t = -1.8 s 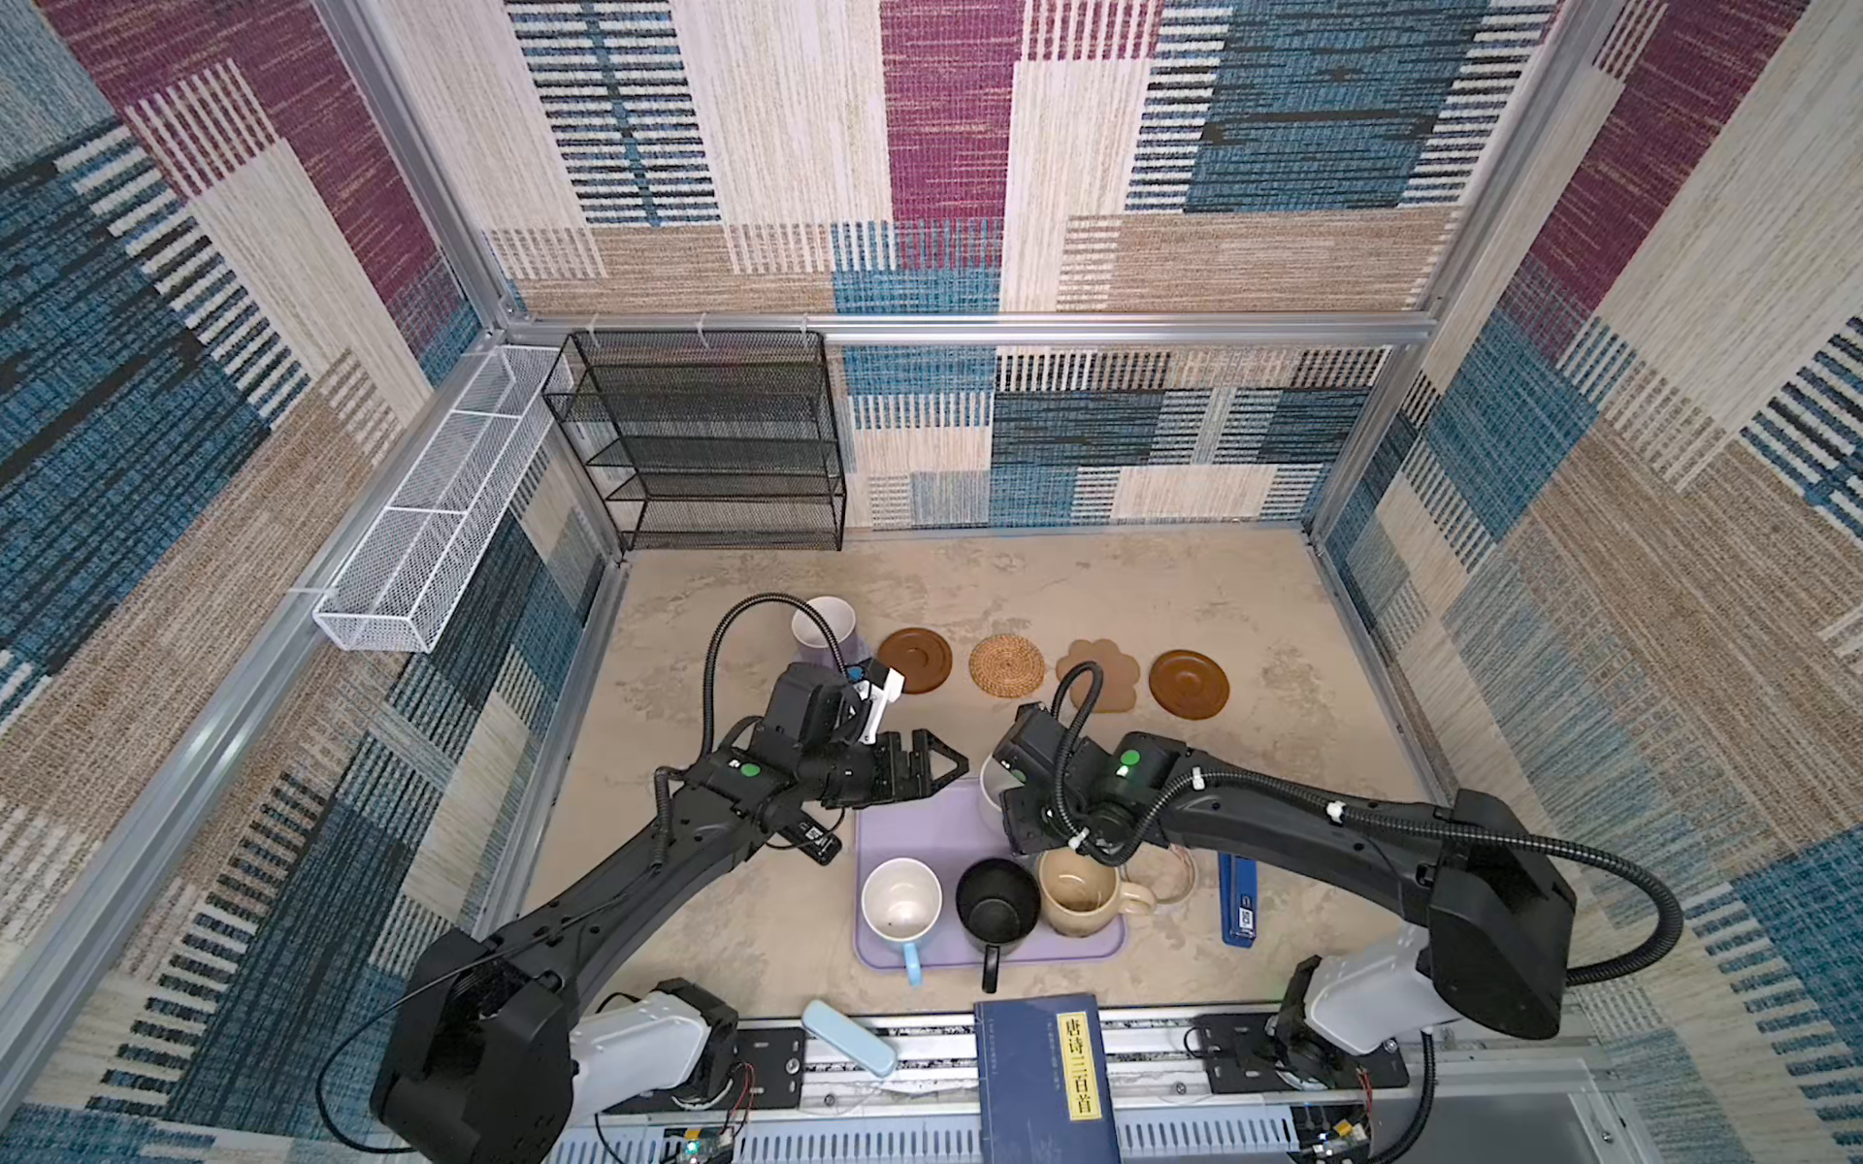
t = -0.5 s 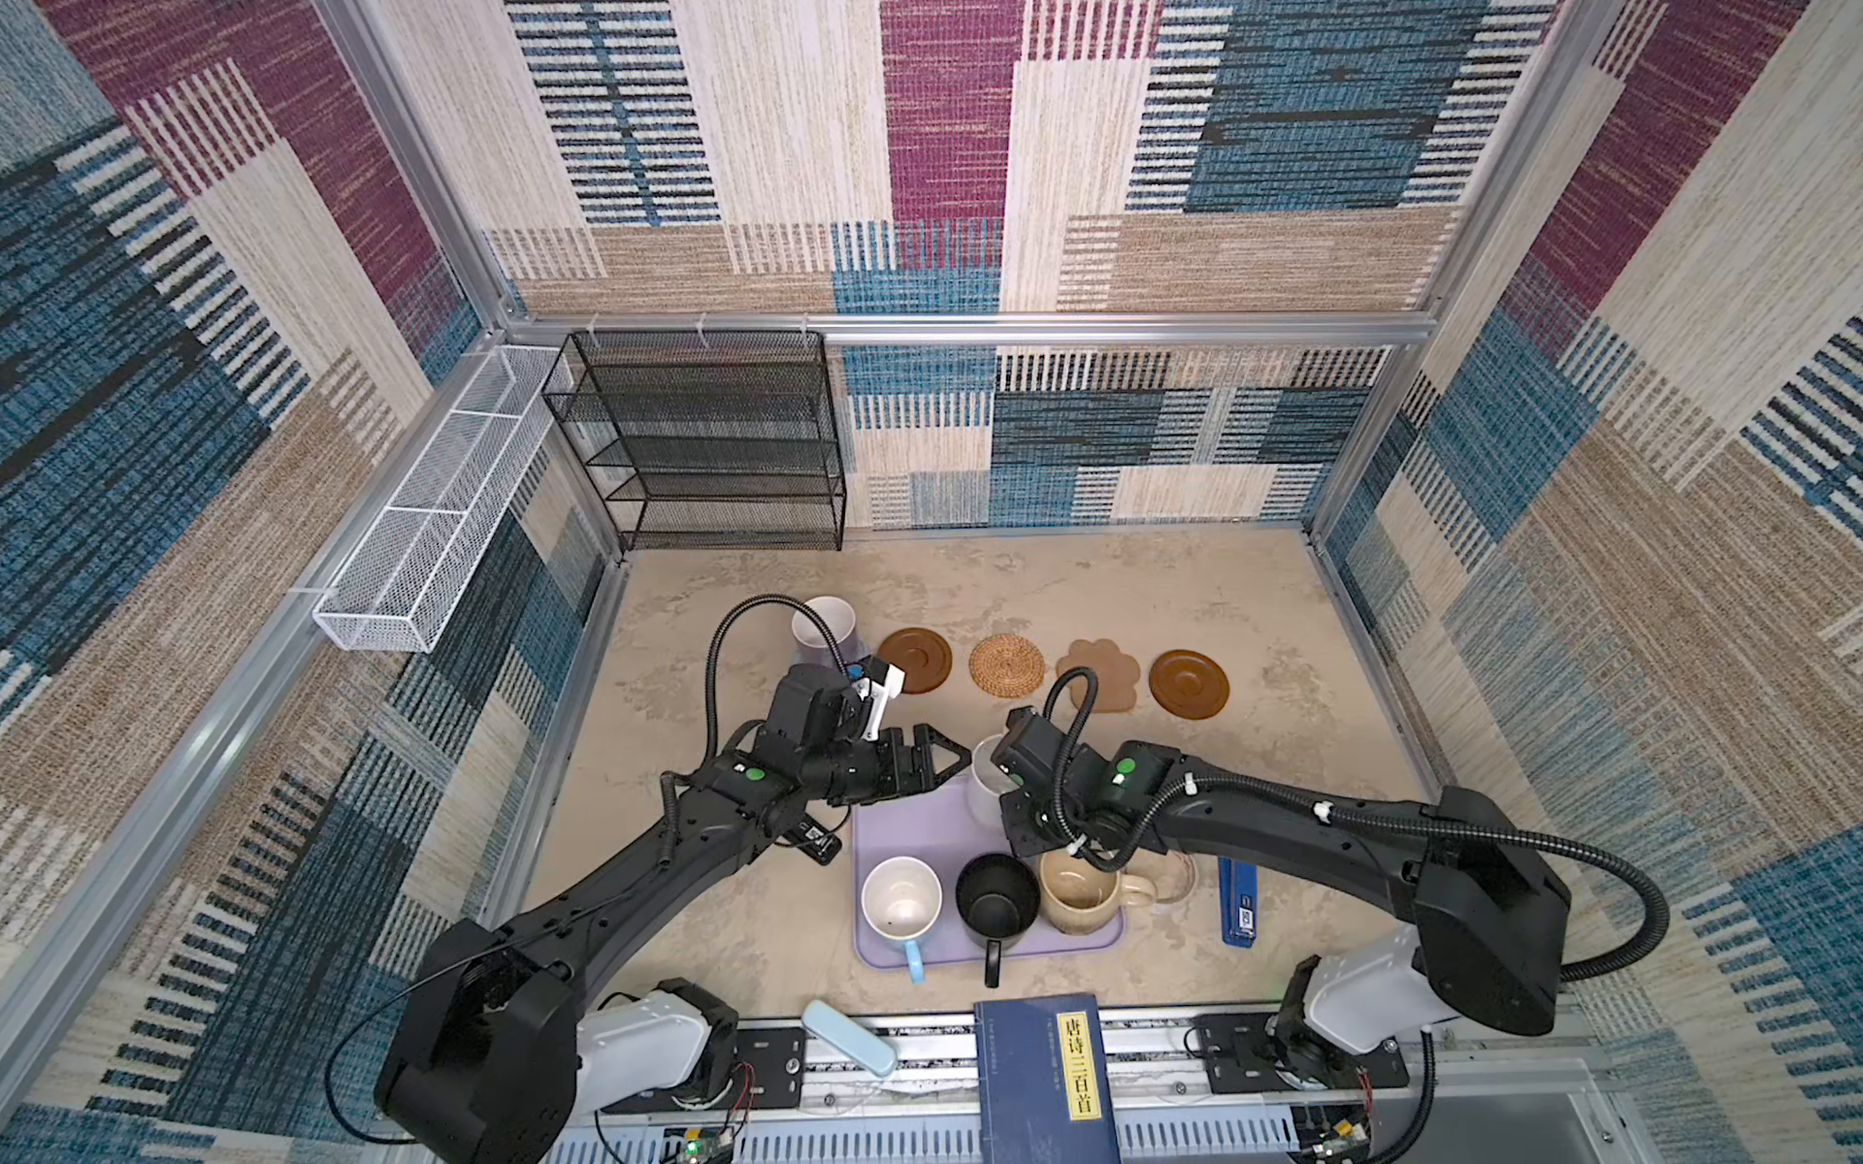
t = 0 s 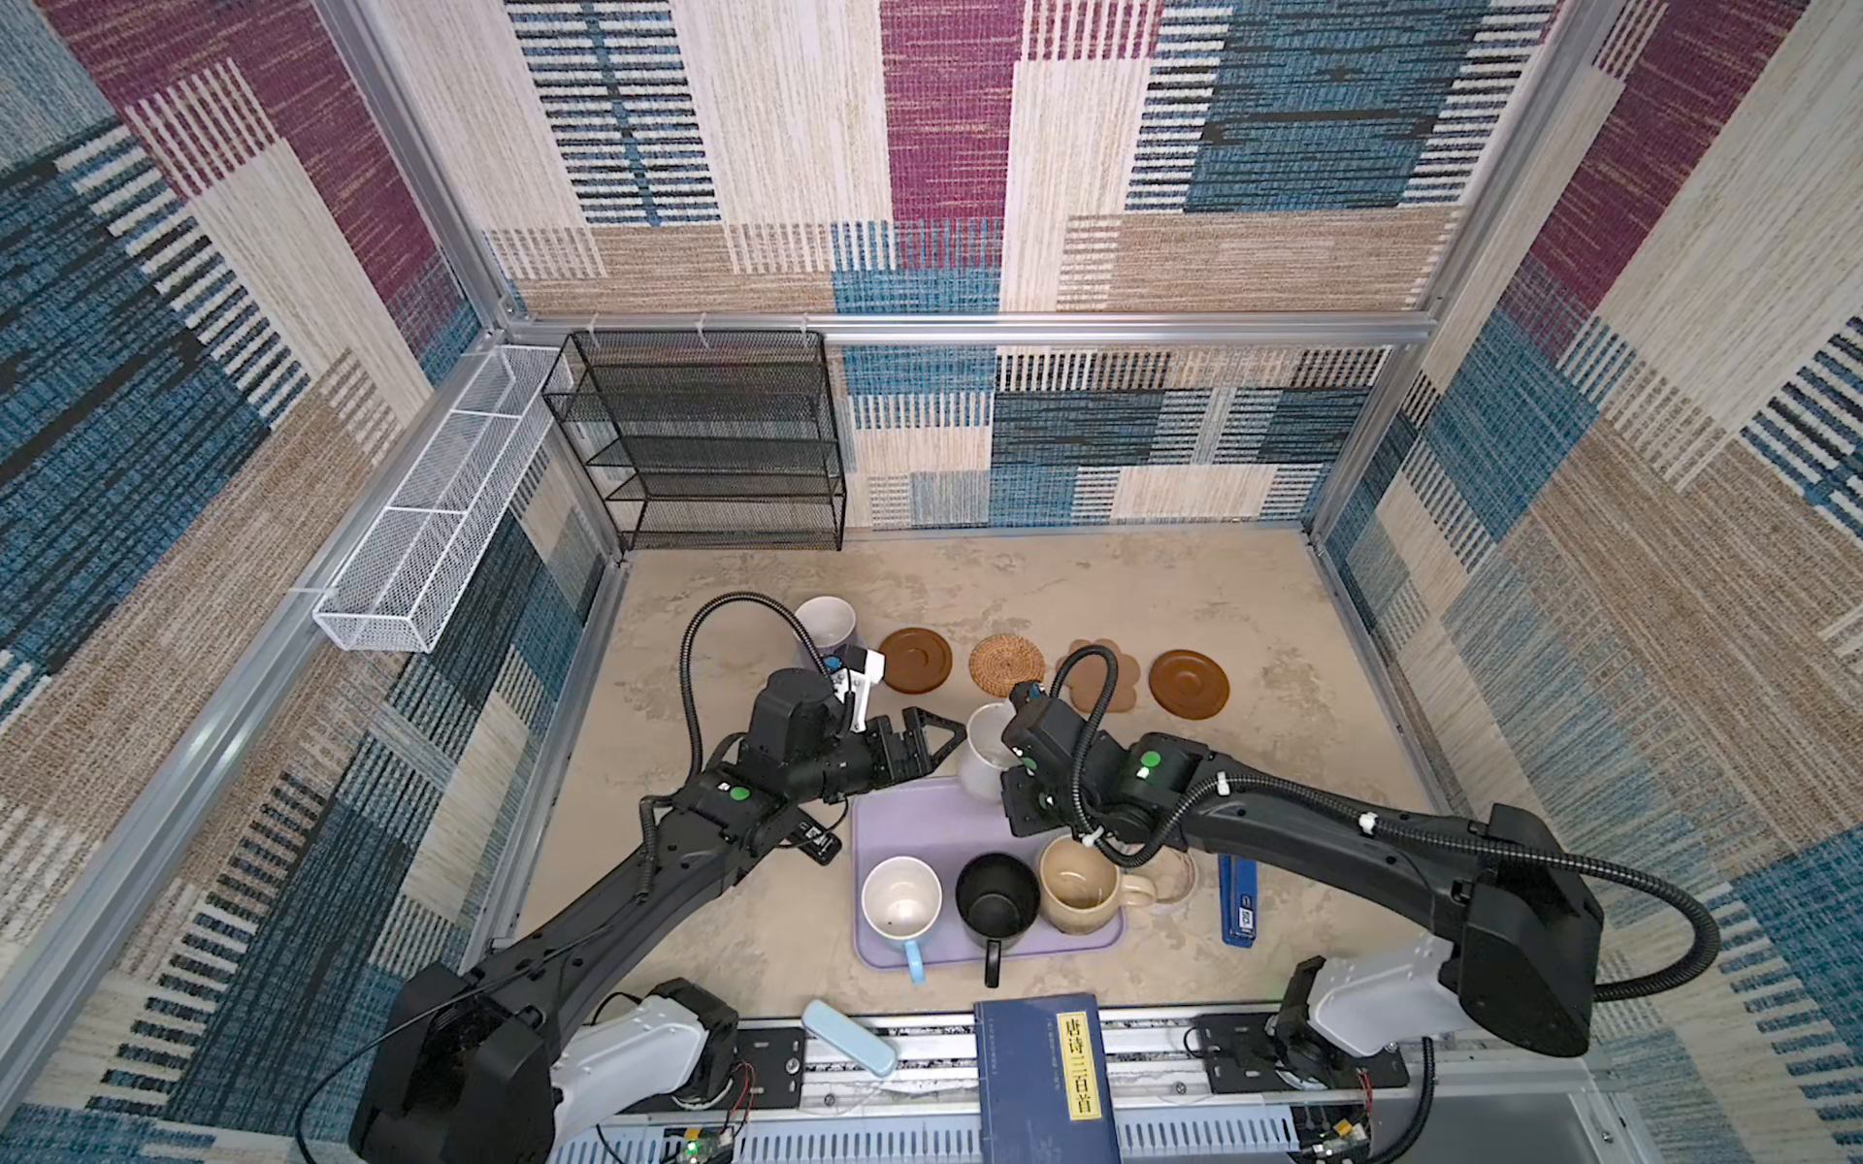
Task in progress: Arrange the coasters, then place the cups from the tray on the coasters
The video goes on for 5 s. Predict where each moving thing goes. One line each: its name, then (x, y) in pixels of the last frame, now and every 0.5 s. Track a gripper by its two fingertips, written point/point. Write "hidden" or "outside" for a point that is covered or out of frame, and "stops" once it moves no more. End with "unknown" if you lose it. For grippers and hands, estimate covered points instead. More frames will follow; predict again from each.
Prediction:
white mug: (990, 745) (960, 670) (931, 625) (917, 625) (917, 636) stops
robot's left gripper: (914, 749)/(963, 732) (853, 711)/(905, 682) (829, 704)/(880, 672) (832, 703)/(881, 671) (841, 699)/(886, 668) (839, 699)/(885, 668) (834, 702)/(881, 671) (830, 711)/(878, 681) (825, 744)/(882, 722) (842, 871)/(921, 872) (852, 927)/(939, 940)
robot's right gripper: (1006, 795)/(1020, 792) (970, 707)/(984, 704) (932, 652)/(945, 649) (924, 653)/(937, 649) (924, 660)/(937, 657) (912, 661)/(936, 655) (899, 680)/(925, 674) (915, 681)/(943, 674) (917, 698)/(983, 680) (966, 751)/(1024, 725) (1001, 756)/(1056, 727)

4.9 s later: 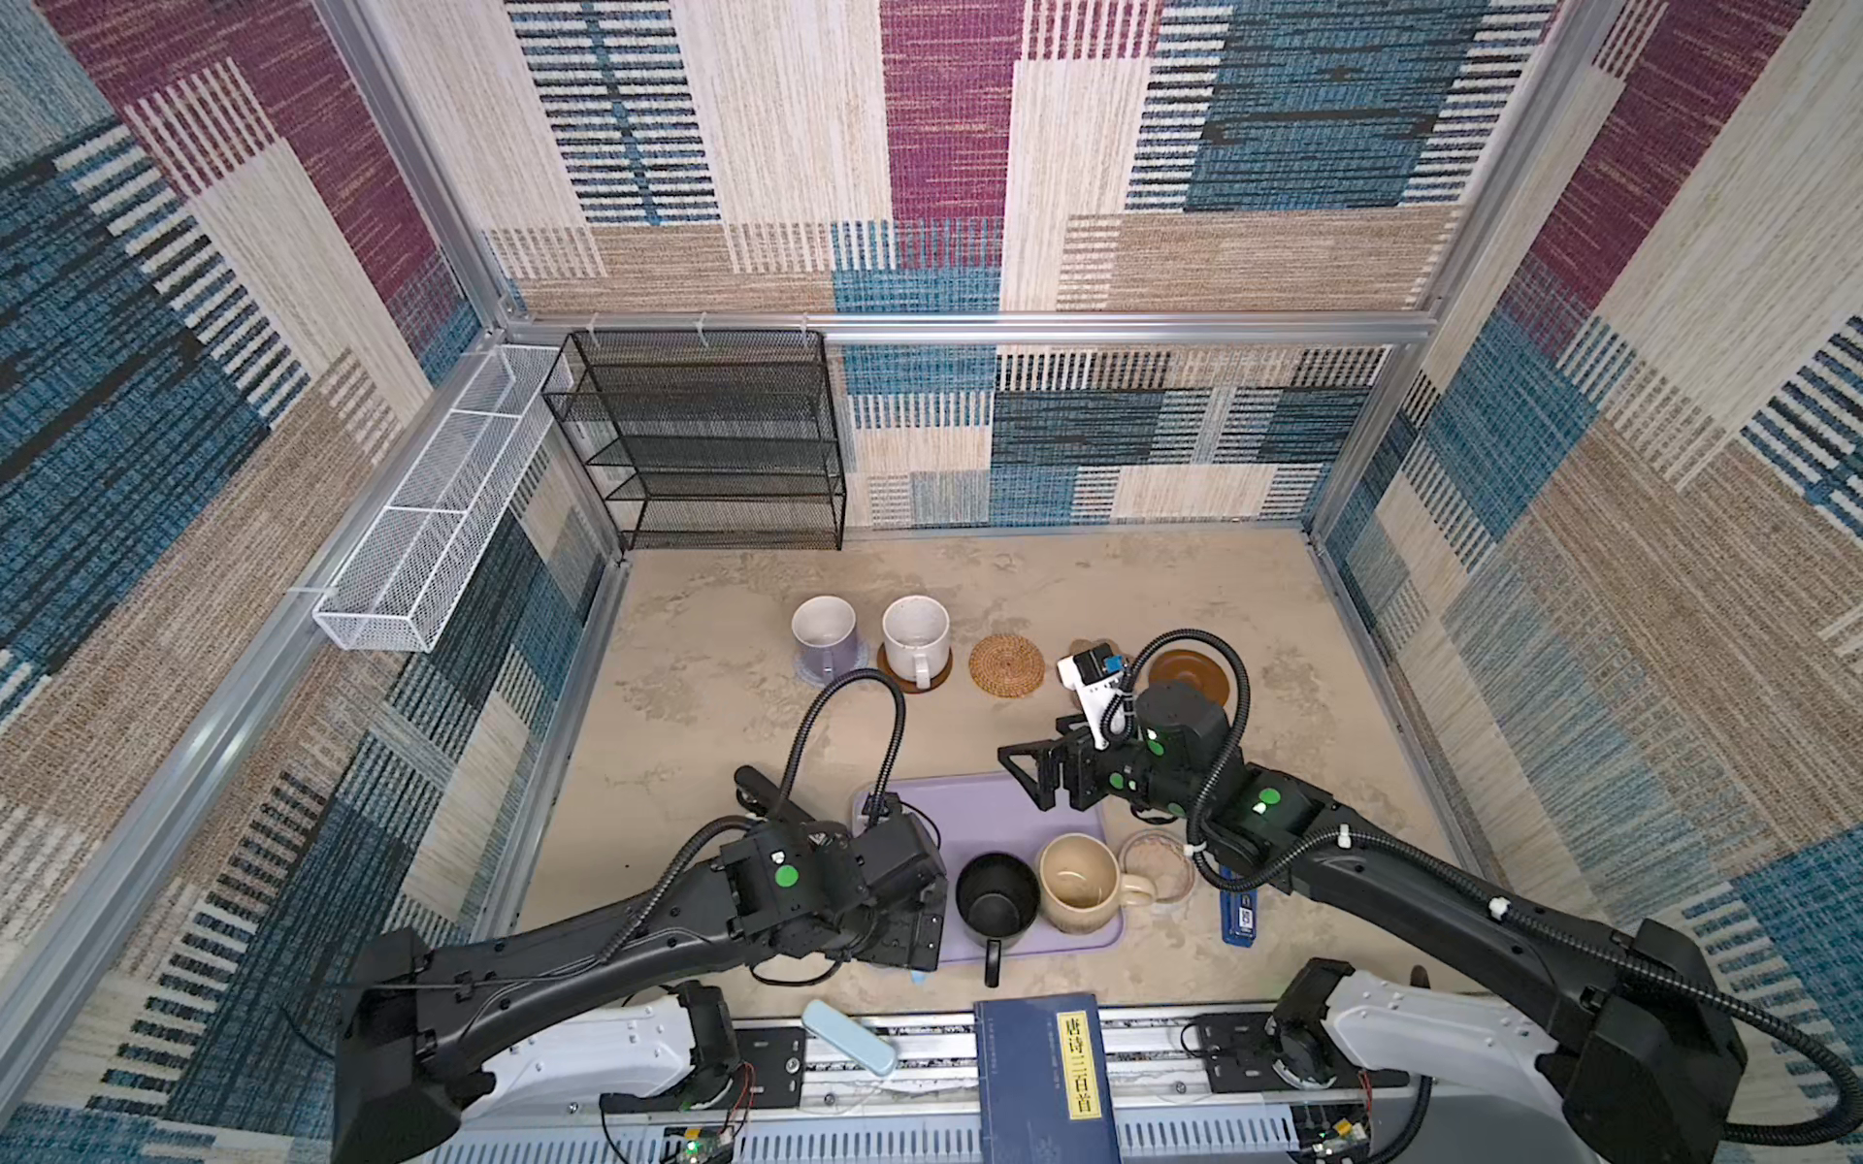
light blue mug with white interior: (902, 908) (907, 889) (911, 871) (909, 844) (930, 755) (978, 690) hidden hidden hidden hidden hidden
robot's left gripper: (850, 924)/(937, 936) (873, 933)/(921, 940) (889, 922)/(909, 925) (884, 903)/(895, 905) (902, 804)/(913, 805) (959, 724)/(970, 726) (1000, 663)/(1011, 664) (1010, 661)/(1020, 662) (1006, 670)/(1016, 670) (1005, 673)/(1014, 673) (988, 670)/(1043, 668)
robot's right gripper: (999, 756)/(1054, 727) (1008, 758)/(1061, 728) (1006, 758)/(1057, 727) (1006, 756)/(1055, 723) (1005, 708)/(1052, 679) (1063, 651)/(1110, 633) (1095, 648)/(1142, 639) (1096, 658)/(1145, 651) stops

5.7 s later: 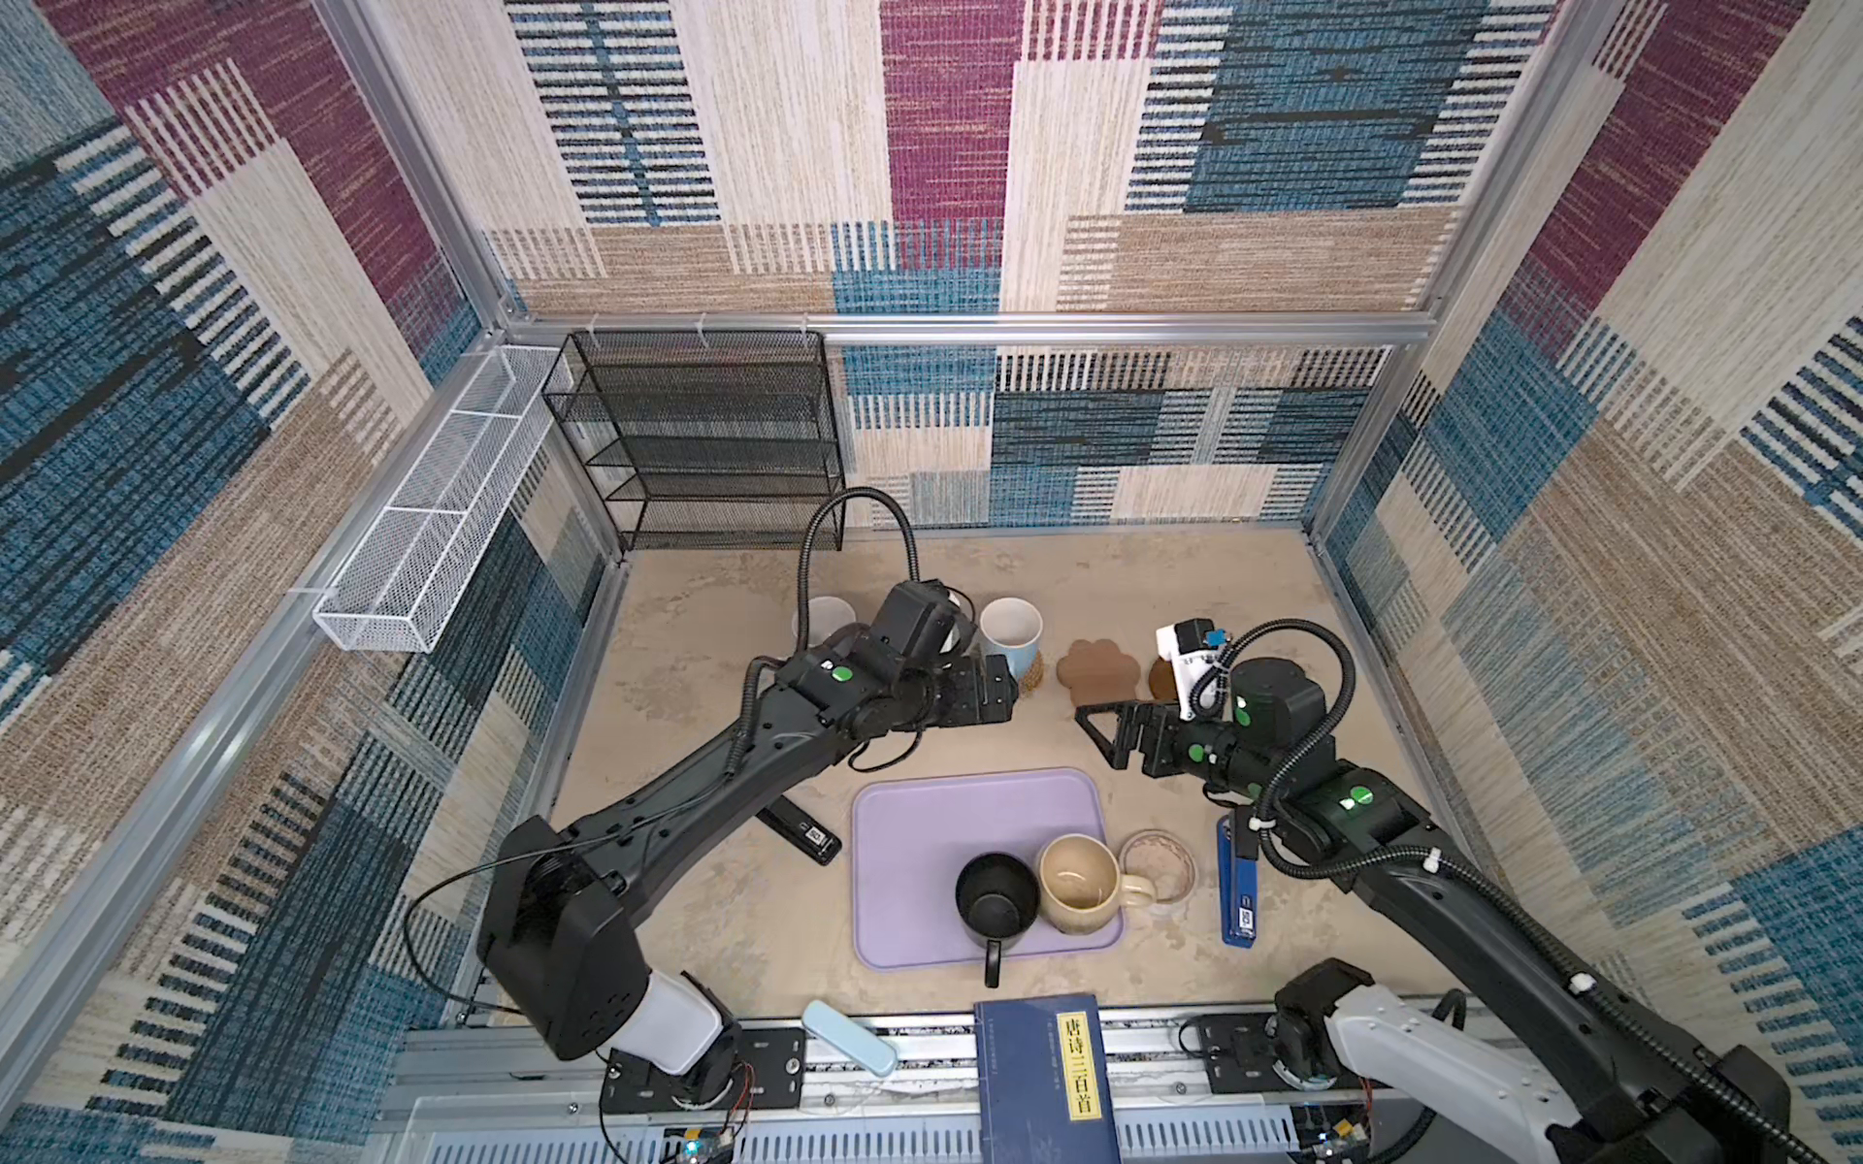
black mug: (996, 902) (996, 902) (996, 902) (996, 902) (983, 883) (973, 859) (976, 823) (994, 761) (1038, 691) (1091, 644) (1108, 639)
robot's left gripper: (943, 701)/(1017, 693) (918, 787)/(986, 781) (899, 799)/(969, 793) (883, 806)/(953, 797) (877, 809)/(946, 800) (870, 802)/(938, 790) (862, 794)/(928, 781) (859, 763)/(924, 753) (923, 731)/(981, 716) (1001, 700)/(1062, 687) (1024, 690)/(1084, 670)
robot's right gripper: (1078, 713)/(1132, 710) (1041, 833)/(1097, 818) (1011, 933)/(1069, 911) (983, 956)/(1035, 937) (981, 940)/(1012, 930) (975, 907)/(1003, 897) (978, 888)/(990, 883) (982, 825)/(994, 821) (1036, 735)/(1047, 733) (1091, 680)/(1102, 680) (1108, 681)/(1119, 681)

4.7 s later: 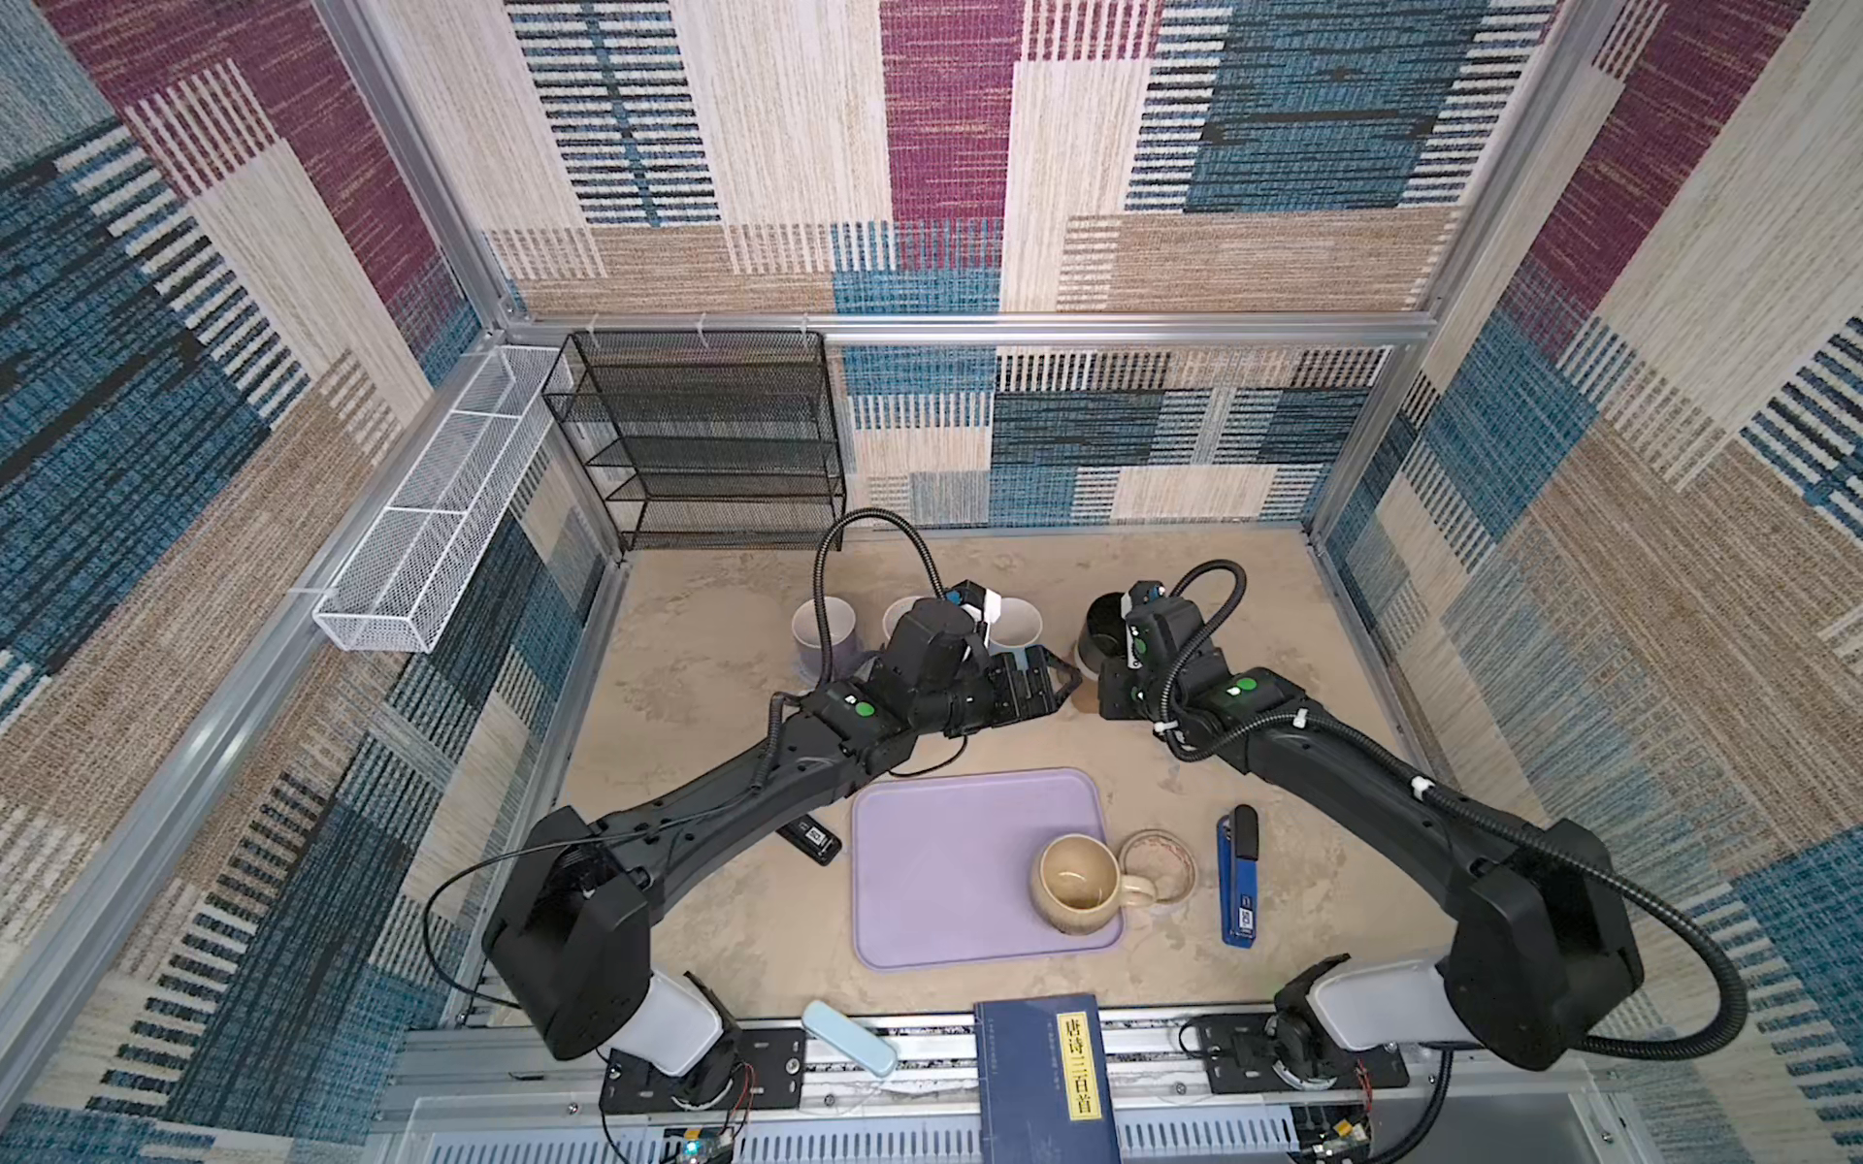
robot's left gripper: (1018, 694)/(1079, 676) (1021, 686)/(1081, 662) (1021, 684)/(1081, 661) (1020, 688)/(1081, 665) (1018, 690)/(1078, 667) (1005, 702)/(1065, 681) (978, 730)/(1039, 721) (970, 777)/(1030, 775) stops
robot's right gripper: (1106, 677)/(1118, 677) (1100, 682)/(1112, 681) (1097, 684)/(1108, 683) (1100, 684)/(1112, 684) (1096, 686)/(1118, 686) (1097, 677)/(1145, 678) (1108, 741)/(1167, 737) (1070, 854)/(1125, 844) (1074, 896)/(1129, 886) (1070, 920)/(1120, 905) (1062, 900)/(1093, 892)

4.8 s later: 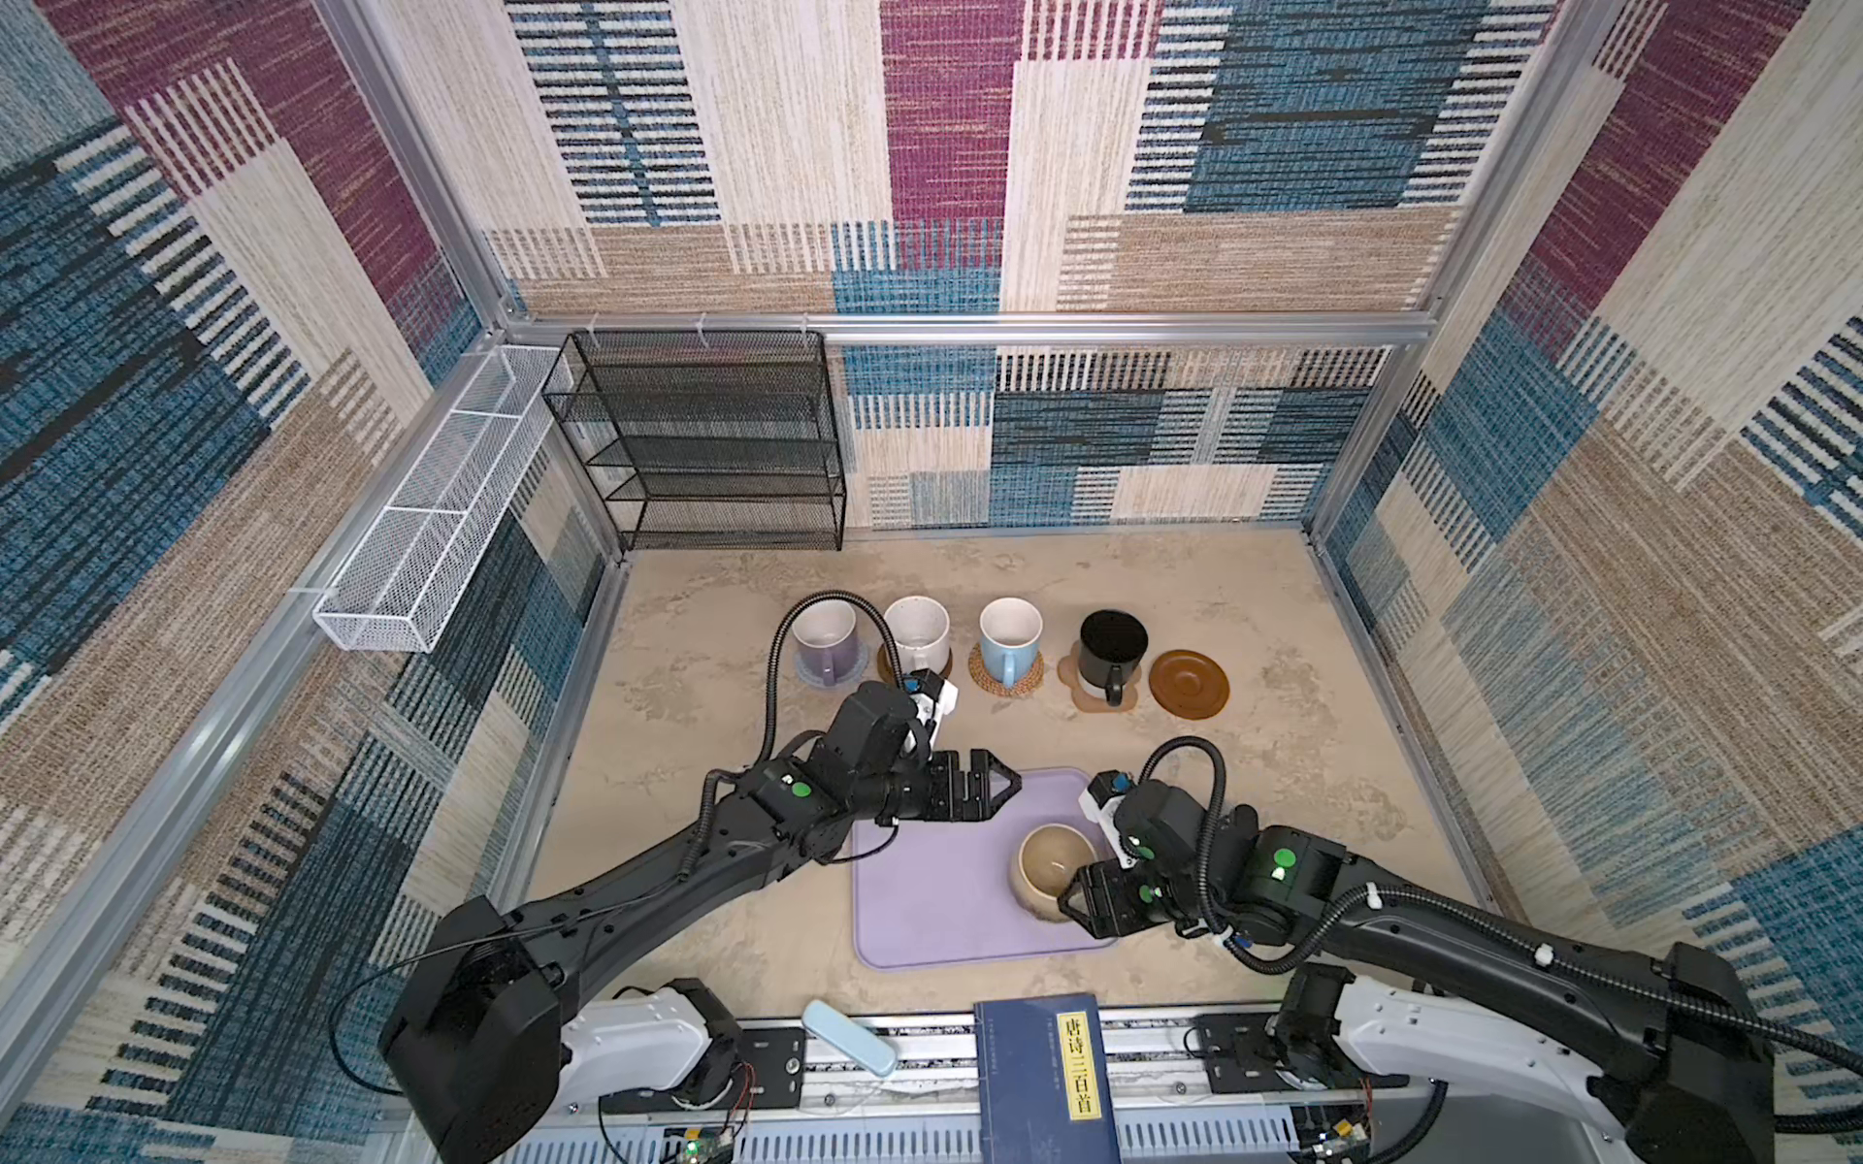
beige mug: (1057, 873) (1052, 852) (1057, 832) (1057, 794) (1092, 658) (1191, 602) (1211, 620) (1199, 652) stops
robot's left gripper: (958, 785)/(1020, 784) (953, 784)/(1016, 782) (949, 785)/(1010, 779) (953, 760)/(1011, 755) (975, 702)/(1033, 697) (1026, 674)/(1087, 666) (1074, 664)/(1136, 654) (1079, 671)/(1140, 660) (1073, 680)/(1133, 670) stops
robot's right gripper: (1062, 904)/(1102, 893) (1068, 895)/(1089, 890) (1062, 882)/(1076, 878) (1059, 849)/(1073, 845) (1086, 714)/(1101, 713) (1182, 644)/(1197, 646) (1207, 655)/(1221, 657) (1201, 693)/(1214, 694) stops

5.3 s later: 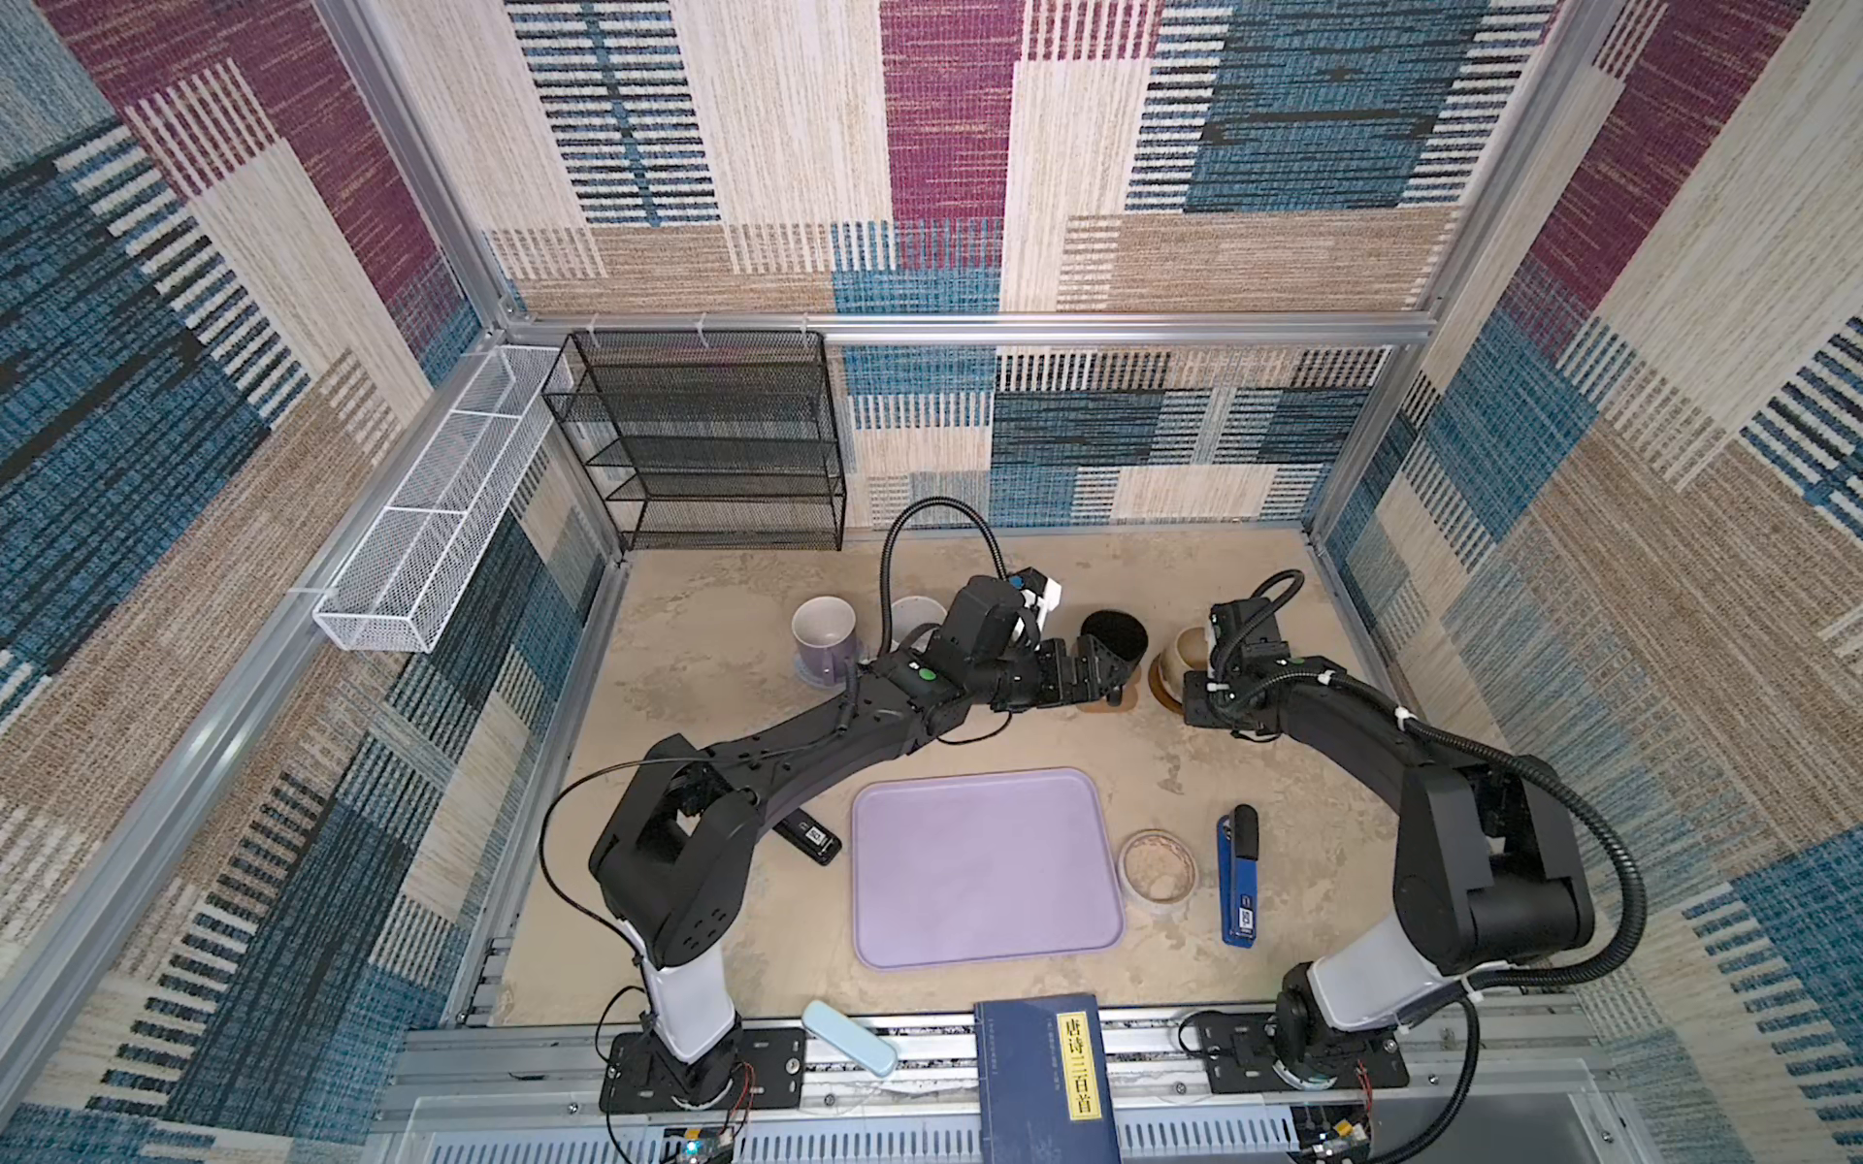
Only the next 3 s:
robot's left gripper: (1070, 683)/(1129, 672) (1063, 685)/(1122, 674) (1036, 687)/(1097, 675) (936, 674)/(1001, 667) (721, 699)/(801, 685) (669, 717)/(748, 705) (681, 724)/(754, 713)
robot's right gripper: (1195, 704)/(1218, 705) (1197, 693)/(1220, 694) (1194, 684)/(1231, 686) (1196, 663)/(1274, 674) (1196, 689)/(1273, 692) (1211, 681)/(1290, 681) (1196, 683)/(1271, 683)

